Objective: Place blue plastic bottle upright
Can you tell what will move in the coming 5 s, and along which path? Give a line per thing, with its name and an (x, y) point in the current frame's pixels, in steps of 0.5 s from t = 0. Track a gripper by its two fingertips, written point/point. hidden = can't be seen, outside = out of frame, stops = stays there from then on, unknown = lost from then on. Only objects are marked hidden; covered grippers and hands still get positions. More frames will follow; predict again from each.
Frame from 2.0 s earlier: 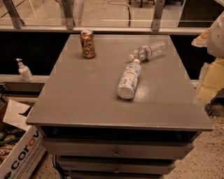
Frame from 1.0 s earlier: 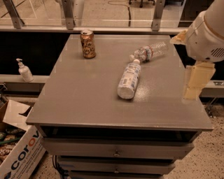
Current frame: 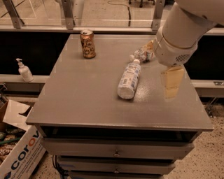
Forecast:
blue-labeled plastic bottle: (129, 80) (129, 80) (129, 80) (129, 80) (129, 80) (129, 80) (129, 80) (130, 80) (132, 79) (133, 74) (133, 72)
robot gripper with yellow fingers: (143, 49)/(169, 99) (141, 47)/(168, 96) (134, 45)/(165, 88) (125, 49)/(159, 86) (116, 53)/(154, 84) (112, 61)/(151, 86) (112, 68)/(148, 86) (119, 74)/(143, 86) (123, 75)/(142, 85) (122, 70)/(143, 81) (122, 67)/(143, 79)

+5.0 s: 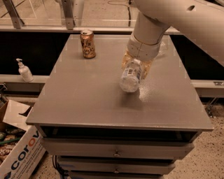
blue-labeled plastic bottle: (133, 72) (133, 74) (132, 78) (131, 80) (130, 80) (129, 81) (127, 82) (126, 81) (125, 78) (125, 72) (125, 65)
robot gripper with yellow fingers: (122, 67)/(143, 79) (122, 69)/(144, 79) (120, 73)/(145, 78) (118, 78)/(143, 78) (117, 80)/(142, 78) (115, 83)/(139, 76) (113, 86)/(134, 74) (112, 86)/(133, 73) (112, 84)/(132, 70) (112, 76)/(129, 65) (112, 68)/(126, 59)

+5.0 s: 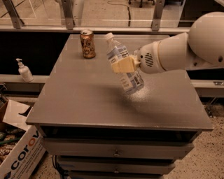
blue-labeled plastic bottle: (125, 65) (122, 58) (118, 55) (118, 54) (115, 53) (114, 54) (114, 58) (113, 63) (113, 67) stops
robot gripper with yellow fingers: (112, 68)/(126, 59) (110, 61)/(123, 55) (108, 59)/(121, 53) (107, 59)/(121, 53) (106, 60)/(120, 51) (106, 64)/(120, 52) (107, 69)/(121, 54) (107, 74)/(120, 59) (107, 77)/(120, 63) (106, 80)/(120, 65) (106, 79)/(120, 65)

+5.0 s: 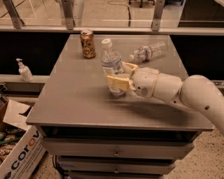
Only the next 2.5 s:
robot gripper with yellow fingers: (106, 79)/(120, 65) (106, 80)/(121, 65) (107, 82)/(123, 68) (114, 86)/(133, 63) (121, 91)/(143, 58) (138, 89)/(160, 57)

